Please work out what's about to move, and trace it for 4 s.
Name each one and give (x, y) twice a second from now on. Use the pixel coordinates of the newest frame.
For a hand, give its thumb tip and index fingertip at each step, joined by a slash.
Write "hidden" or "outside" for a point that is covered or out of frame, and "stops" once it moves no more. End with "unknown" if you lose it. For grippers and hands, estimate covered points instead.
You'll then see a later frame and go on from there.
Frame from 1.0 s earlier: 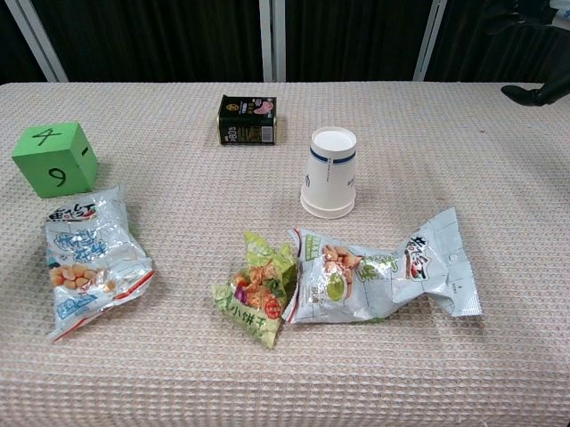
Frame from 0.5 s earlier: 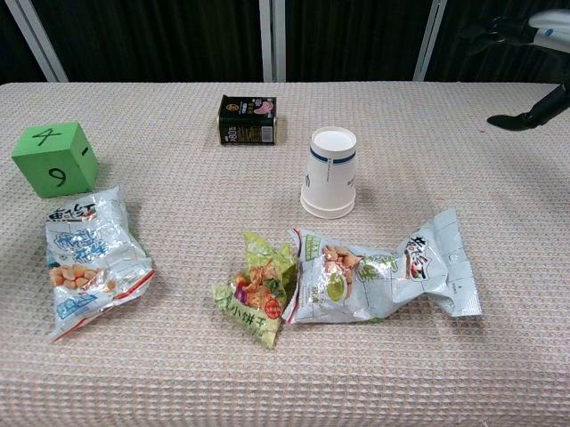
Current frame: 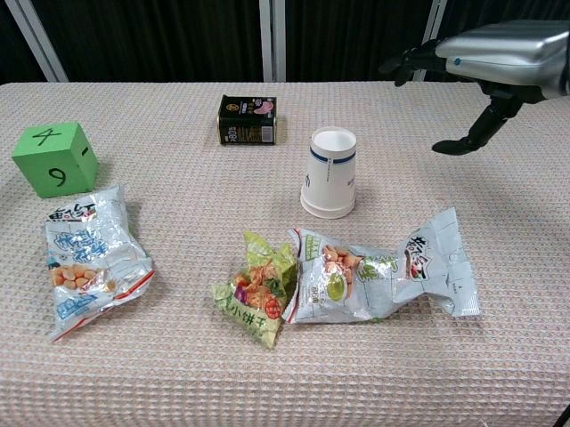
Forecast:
white paper cup with blue stripe: (330, 170) (330, 170) (330, 170) (327, 164) (342, 144) (407, 140) (413, 162) (392, 177) (390, 177)
robot hand: (434, 148)/(397, 84) (362, 165)/(316, 121) (349, 159)/(315, 130) (344, 152)/(313, 125) (363, 131)/(332, 102) (434, 126)/(405, 97) (440, 148)/(412, 119) (417, 165)/(384, 126) (418, 165)/(374, 112)

